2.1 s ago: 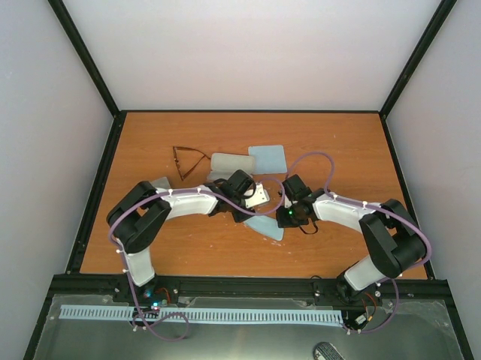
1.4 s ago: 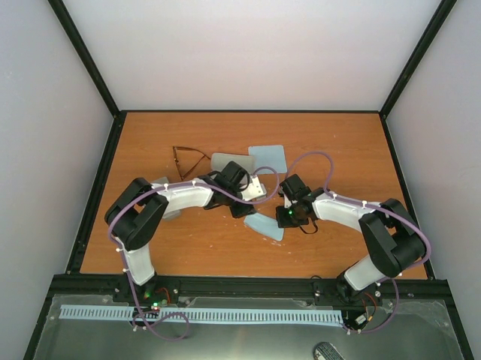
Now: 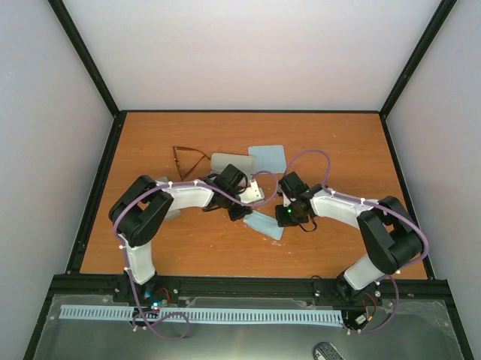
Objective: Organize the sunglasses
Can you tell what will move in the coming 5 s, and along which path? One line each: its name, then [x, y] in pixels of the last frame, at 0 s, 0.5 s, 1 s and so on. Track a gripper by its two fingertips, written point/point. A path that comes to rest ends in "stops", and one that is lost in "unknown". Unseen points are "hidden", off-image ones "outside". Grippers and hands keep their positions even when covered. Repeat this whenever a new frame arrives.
folded light blue cloth: [264, 225] [250, 205] [236, 187] [233, 182] [232, 179] stops
robot's left gripper: [250, 211]/[250, 211] [237, 195]/[237, 195] [220, 180]/[220, 180] [218, 174]/[218, 174] [216, 174]/[216, 174] [217, 173]/[217, 174] [216, 174]/[216, 174] [214, 173]/[217, 176] [214, 172]/[215, 174] stops
robot's right gripper: [281, 221]/[281, 221] [266, 198]/[266, 198] [251, 178]/[252, 178] [245, 173]/[246, 173] stops

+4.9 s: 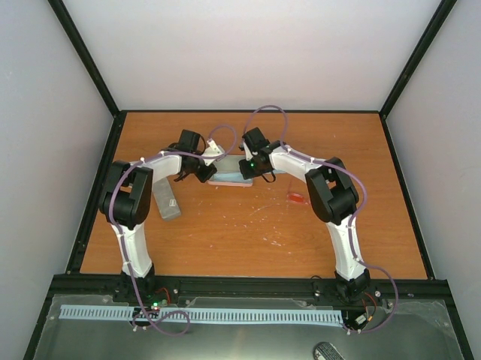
red sunglasses: [307, 198] [307, 198] [307, 198] [307, 198] [307, 198] [307, 198] [306, 198] [304, 197] [283, 155] [258, 151] [247, 147]
robot's left gripper: [215, 171]/[215, 171] [212, 165]/[215, 168] [206, 156]/[210, 160] [200, 153]/[204, 156] [189, 150]/[194, 153] [182, 150]/[187, 153] [180, 149]/[185, 152] [182, 144]/[186, 147] [206, 116]/[209, 119] [227, 111]/[229, 114] [239, 121]/[240, 123]
robot's right gripper: [246, 173]/[246, 173] [243, 175]/[253, 173] [268, 162]/[280, 162] [298, 179]/[311, 188] [302, 189]/[310, 201] [304, 196]/[308, 209] [307, 198]/[310, 208] [305, 200]/[306, 200] [286, 155]/[286, 155] [253, 155]/[254, 155] [244, 146]/[244, 146]

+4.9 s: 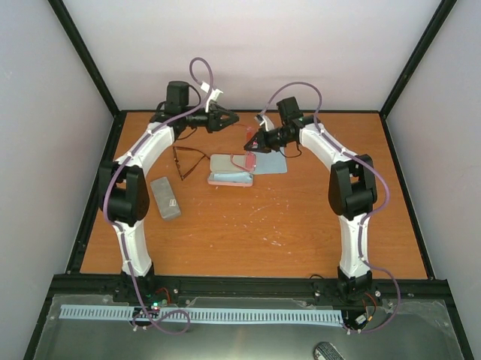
folded light blue cloth: [232, 178] [232, 178] [232, 178] [232, 178] [232, 178] [232, 178] [232, 178] [233, 179] [237, 182] [240, 184] [239, 185]
red sunglasses: [247, 148] [246, 140] [252, 135] [257, 132] [252, 142] [251, 150] [247, 155] [245, 159] [247, 162] [249, 168] [247, 176]
robot's left gripper: [237, 117]/[238, 119] [241, 136]/[243, 138] [226, 133]/[228, 135] [240, 160]/[241, 163] [246, 149]/[247, 152] [227, 131]/[230, 133] [210, 124]/[213, 126] [218, 149]/[220, 151] [215, 161]/[217, 163] [219, 169]/[221, 170] [221, 170]/[223, 171]
robot's right gripper: [245, 149]/[245, 149] [240, 139]/[241, 139] [253, 142]/[253, 142] [254, 125]/[255, 126] [247, 148]/[247, 148] [250, 151]/[250, 151] [240, 156]/[240, 156] [240, 158]/[241, 158] [243, 164]/[244, 164] [246, 171]/[247, 171] [244, 176]/[245, 176]

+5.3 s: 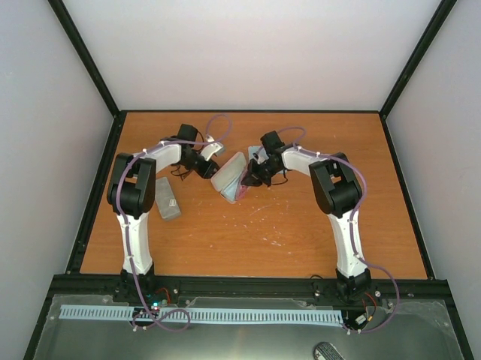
robot's right gripper: [241, 184]/[242, 184] [235, 181]/[236, 183] [236, 178]/[240, 181] [241, 179]/[246, 182] [242, 178]/[243, 179] [245, 183]/[249, 185] [248, 184]/[253, 187] [252, 187]/[252, 187] [242, 192]/[243, 193] [237, 190]/[237, 191] [242, 189]/[245, 191]

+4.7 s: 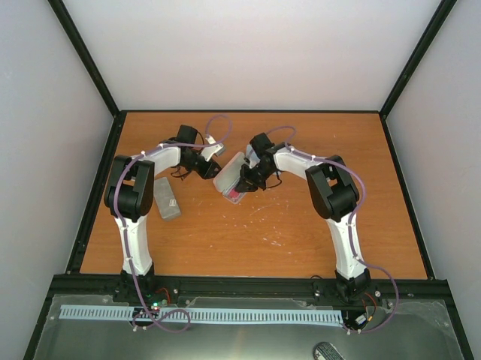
pink glasses case: [234, 178] [236, 178] [240, 180] [242, 183] [243, 184] [244, 186] [254, 188] [260, 190] [271, 189] [297, 188] [325, 191]
robot's left gripper: [222, 172]/[224, 174] [223, 173]/[224, 174] [227, 173]/[229, 174] [240, 176]/[242, 178] [230, 163]/[232, 165] [229, 176]/[230, 178] [241, 187]/[242, 189] [226, 178]/[228, 181] [203, 168]/[207, 171] [198, 168]/[202, 171] [163, 167]/[167, 168]
robot's right gripper: [236, 190]/[238, 191] [255, 182]/[255, 182] [259, 189]/[259, 189] [255, 186]/[256, 186] [260, 175]/[264, 176] [253, 162]/[259, 163] [245, 170]/[252, 171] [242, 181]/[247, 182] [245, 194]/[248, 195] [276, 187]/[279, 188] [306, 188]/[310, 190]

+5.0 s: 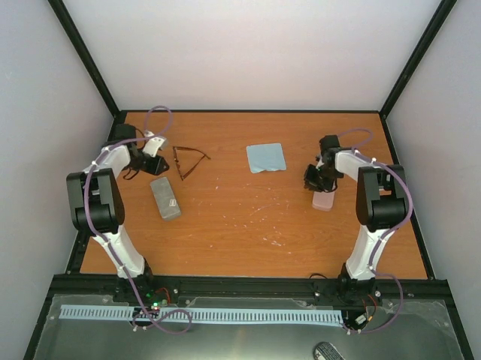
pink glasses case: [325, 191] [346, 196] [346, 196] hidden [346, 196] stops
grey glasses case: [165, 198] [167, 198] [174, 199] [192, 205] [200, 203] [201, 203] [200, 203] [201, 203] [217, 192] [216, 188] [210, 188]
robot's left gripper: [164, 167]/[168, 168] [144, 180]/[148, 181] [163, 195]/[166, 197] [178, 213]/[181, 215] [190, 210]/[192, 212] [163, 201]/[167, 202] [154, 196]/[158, 197] [155, 197]/[159, 198] [170, 182]/[177, 187] [182, 177]/[191, 184] [188, 177]/[195, 183]
robot's right gripper: [306, 188]/[309, 190] [318, 189]/[326, 192] [254, 178]/[266, 176] [231, 201]/[244, 197] [219, 214]/[239, 204] [205, 208]/[223, 190] [194, 218]/[211, 198] [197, 212]/[208, 198] [218, 196]/[231, 191] [210, 193]/[220, 192] [208, 190]/[217, 189]

